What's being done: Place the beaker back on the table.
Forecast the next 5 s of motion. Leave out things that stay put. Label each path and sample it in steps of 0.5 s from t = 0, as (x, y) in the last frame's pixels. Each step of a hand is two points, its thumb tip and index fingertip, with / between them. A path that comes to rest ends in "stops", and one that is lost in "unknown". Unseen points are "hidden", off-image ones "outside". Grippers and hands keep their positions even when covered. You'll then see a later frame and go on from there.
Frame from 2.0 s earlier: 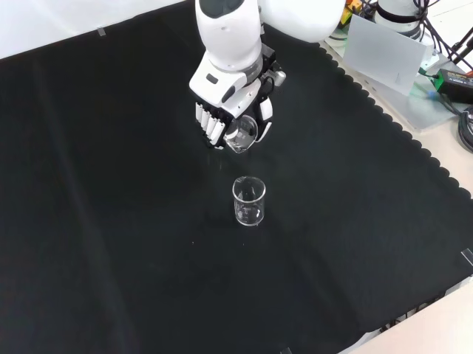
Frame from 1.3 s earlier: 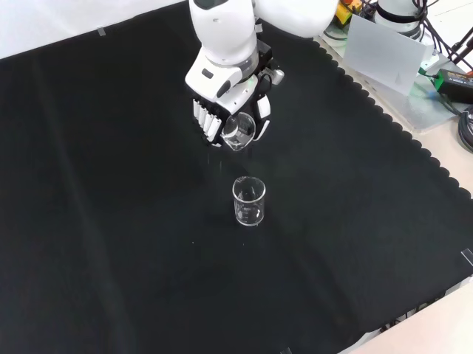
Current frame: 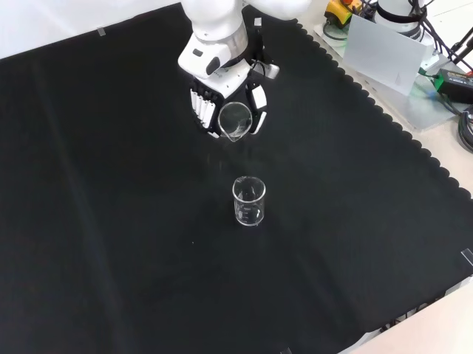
clear glass beaker: (234, 121) (235, 122) (234, 124) (234, 129) (234, 131) (235, 133) (237, 138) (239, 142) (240, 146) stops
five-fingered robot hand: (252, 133)/(218, 137) (255, 135)/(220, 138) (254, 137)/(220, 139) (253, 141)/(219, 142) (253, 142)/(219, 142) (255, 144)/(221, 143) (256, 148)/(222, 148) (258, 153)/(224, 153) stops

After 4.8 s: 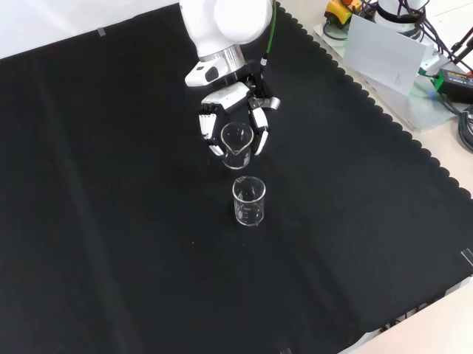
clear glass beaker: (237, 145) (237, 147) (238, 149) (232, 149) (229, 149) (228, 149) (227, 153) (227, 156) (226, 158) stops
five-fingered robot hand: (256, 155)/(222, 155) (255, 156)/(222, 156) (256, 159)/(223, 159) (251, 158)/(217, 158) (247, 157)/(214, 157) (246, 158)/(213, 158) (246, 161)/(212, 162) (246, 164)/(212, 165) (245, 166)/(211, 167) stops

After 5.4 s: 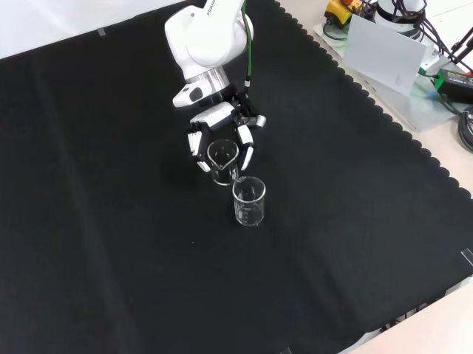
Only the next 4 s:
five-fingered robot hand: (242, 170)/(209, 170) (242, 169)/(209, 170) (242, 168)/(208, 173) (235, 166)/(197, 173) (235, 161)/(191, 168) (234, 150)/(189, 155) (233, 138)/(187, 142) (232, 126)/(186, 129) (232, 113)/(186, 114)

